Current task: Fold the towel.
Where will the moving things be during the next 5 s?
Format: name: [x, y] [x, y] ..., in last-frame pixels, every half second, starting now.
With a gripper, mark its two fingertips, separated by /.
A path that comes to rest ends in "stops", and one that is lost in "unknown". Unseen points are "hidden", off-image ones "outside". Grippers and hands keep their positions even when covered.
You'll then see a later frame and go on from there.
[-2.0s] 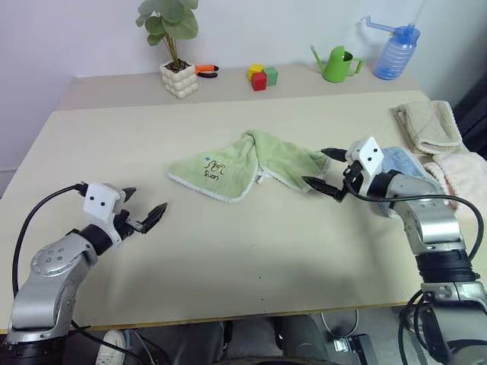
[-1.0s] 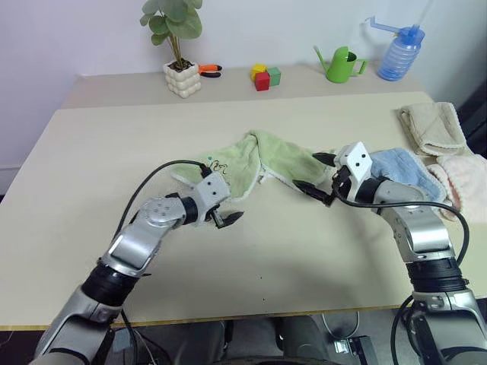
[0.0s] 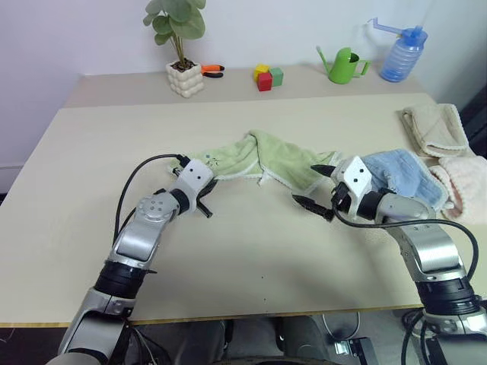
green towel: [260, 160] [260, 159] [259, 159] [257, 159] [243, 114] [228, 129] [225, 157] [221, 184] [222, 190] stops
left gripper: [215, 179]/[218, 180] [212, 176]/[215, 179] [209, 178]/[213, 180] [192, 176]/[196, 179] [135, 75]/[138, 78] [119, 120]/[123, 122] [122, 147]/[125, 149] [124, 174]/[127, 176] [130, 182]/[133, 184] [134, 185]/[137, 187] [138, 189]/[141, 191]
right gripper: [310, 167]/[291, 195] [301, 175]/[289, 193] [295, 178]/[290, 180] [296, 174]/[294, 171] [346, 48]/[344, 52] [333, 118]/[330, 123] [334, 138]/[325, 155] [335, 158]/[321, 187] [329, 166]/[316, 190] [322, 169]/[313, 184] [316, 172]/[310, 179]

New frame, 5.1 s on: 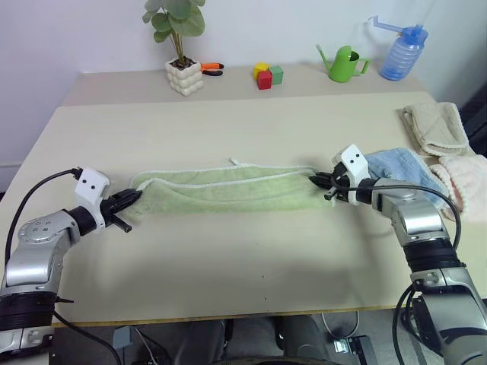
green towel: [225, 189] [225, 189] [231, 186] [231, 186] [231, 186] [233, 186] [235, 185] [238, 185] [238, 186] [235, 187] [232, 188]
left gripper: [139, 189]/[142, 192] [139, 189]/[143, 191] [136, 178]/[140, 180] [123, 176]/[136, 179] [107, 176]/[131, 182] [138, 180]/[159, 190] [180, 187]/[198, 202] [222, 193]/[237, 215] [208, 191]/[225, 212] [191, 189]/[210, 207] [174, 187]/[194, 203]
right gripper: [314, 173]/[309, 178] [312, 170]/[308, 176] [324, 163]/[320, 167] [335, 153]/[323, 161] [349, 144]/[328, 157] [348, 155]/[332, 161] [340, 171]/[331, 172] [332, 186]/[330, 182] [314, 185]/[311, 189] [291, 184]/[286, 197] [268, 182]/[260, 205]

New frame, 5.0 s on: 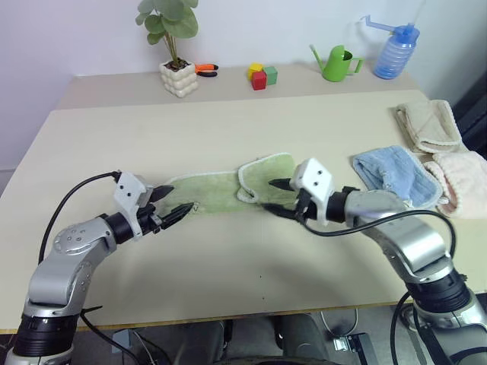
green towel: [232, 188] [232, 188] [233, 188] [236, 188] [237, 187] [183, 183] [205, 186] [209, 189] stops
left gripper: [174, 187]/[194, 203] [158, 208]/[180, 219] [159, 216]/[181, 221] [181, 202]/[187, 201] [172, 200]/[176, 200] [110, 165]/[113, 165] [202, 190]/[206, 193] [224, 199]/[230, 207] [204, 184]/[219, 205] [187, 172]/[196, 179] [173, 180]/[189, 188]
right gripper: [268, 182]/[260, 205] [264, 167]/[262, 172] [265, 168]/[257, 181] [275, 141]/[257, 173] [270, 151]/[254, 185] [272, 154]/[256, 187] [274, 157]/[258, 189] [276, 159]/[260, 191] [272, 158]/[258, 183] [236, 166]/[235, 169] [238, 181]/[228, 188]

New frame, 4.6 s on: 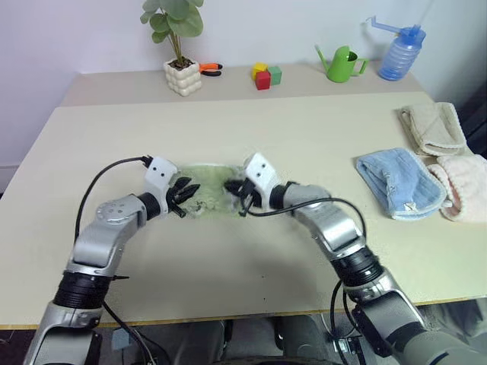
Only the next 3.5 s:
green towel: [208, 191] [208, 191] [208, 191] [208, 191] [186, 167] [130, 165] [81, 181] [83, 181]
left gripper: [191, 179]/[200, 185] [167, 181]/[186, 189] [145, 184]/[173, 193] [179, 195]/[195, 189] [164, 168]/[171, 164] [116, 171]/[118, 168] [58, 196]/[58, 191] [27, 176]/[30, 165]
right gripper: [226, 182]/[224, 186] [242, 180]/[230, 188] [256, 178]/[235, 191] [256, 167]/[233, 184] [253, 168]/[233, 190] [252, 171]/[233, 198] [257, 170]/[240, 200] [274, 158]/[256, 187]

